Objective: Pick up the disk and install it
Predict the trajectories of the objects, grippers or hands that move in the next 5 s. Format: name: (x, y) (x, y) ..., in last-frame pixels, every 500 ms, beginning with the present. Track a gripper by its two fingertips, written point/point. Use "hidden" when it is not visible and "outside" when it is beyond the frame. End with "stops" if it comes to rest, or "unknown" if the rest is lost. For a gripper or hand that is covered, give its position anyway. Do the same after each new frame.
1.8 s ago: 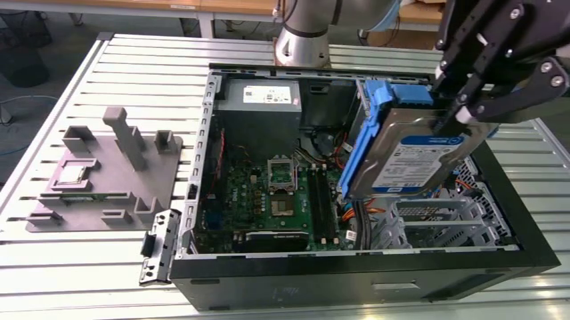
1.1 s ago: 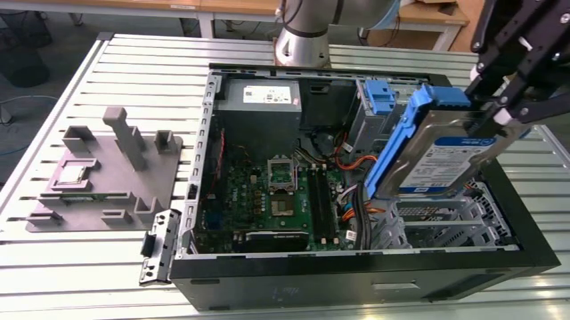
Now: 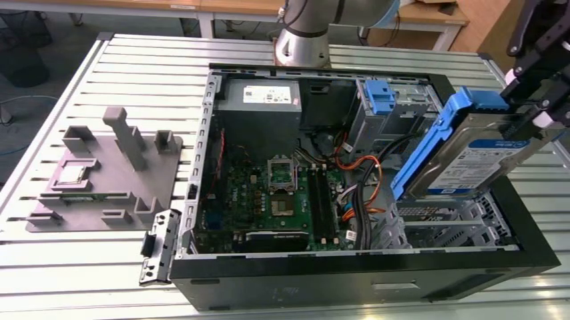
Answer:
hard disk in blue caddy: (478, 147) (486, 152) (491, 156) (494, 158) (490, 163) (485, 166) (481, 170) (480, 170) stops
black robot gripper: (500, 114)/(512, 133) (509, 120)/(522, 140) (516, 125)/(530, 145) (519, 127)/(533, 148) (514, 133)/(527, 153) (509, 138)/(521, 157) (504, 142)/(517, 162) (502, 143)/(515, 163) stops

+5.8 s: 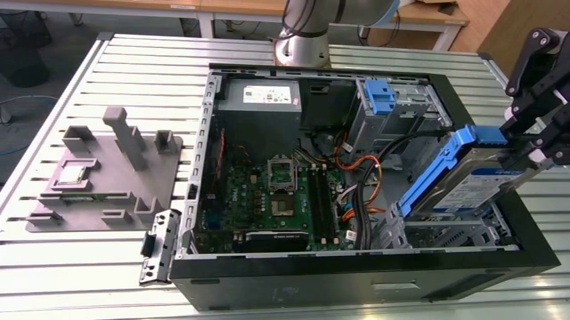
hard disk in blue caddy: (476, 172) (471, 177) (466, 181) (461, 186) (458, 189) (455, 191) (451, 194) (447, 197) (444, 201) (440, 205) (437, 207)
black robot gripper: (498, 147)/(510, 165) (492, 152)/(505, 170) (487, 157)/(499, 175) (481, 162)/(494, 179) (478, 165)/(490, 182) (475, 167)/(487, 184) (470, 171)/(483, 188) (466, 175)/(478, 192) (461, 179)/(473, 196) (457, 184)/(468, 200) (454, 187)/(465, 203)

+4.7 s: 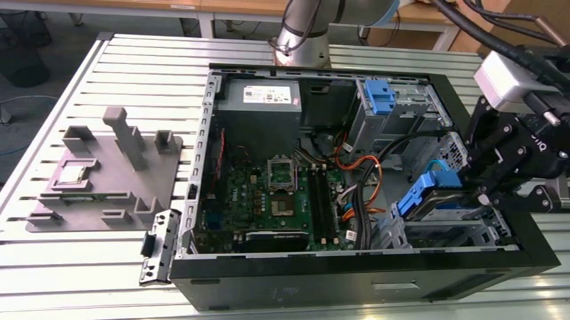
hard disk in blue caddy: (438, 206) (436, 208) (434, 210) (422, 224) stops
black robot gripper: (455, 186)/(467, 202) (453, 188)/(464, 204) (450, 190)/(462, 206) (446, 186)/(463, 208) (443, 185)/(461, 210) (442, 186)/(458, 211) (440, 185)/(456, 211) (440, 184)/(456, 209) stops

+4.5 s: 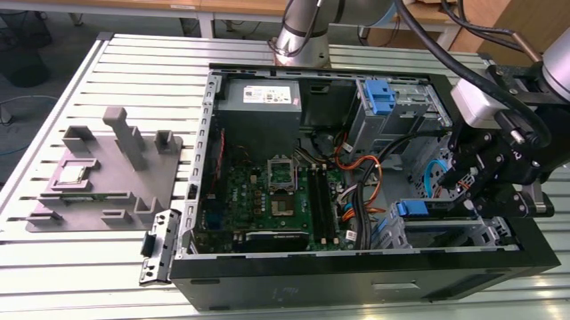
black robot gripper: (441, 182)/(457, 208) (442, 181)/(458, 206) (443, 180)/(459, 204) (443, 177)/(459, 202) (440, 171)/(457, 196) (438, 164)/(453, 189) (437, 159)/(450, 183) (438, 160)/(450, 184) (440, 162)/(451, 185) (441, 165)/(450, 185) (441, 169)/(448, 184)

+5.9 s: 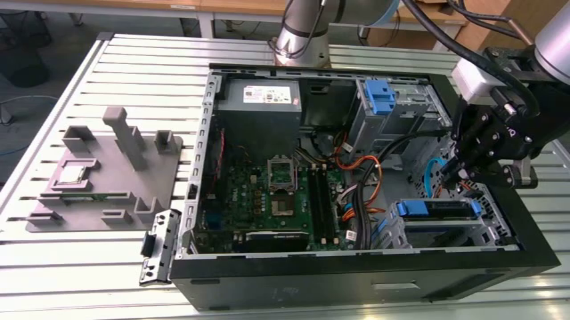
black robot gripper: (443, 175)/(446, 184) (443, 177)/(447, 185) (443, 178)/(447, 186) (444, 183)/(447, 191) (443, 188)/(446, 196) (440, 192)/(444, 200) (439, 194)/(443, 202) stops

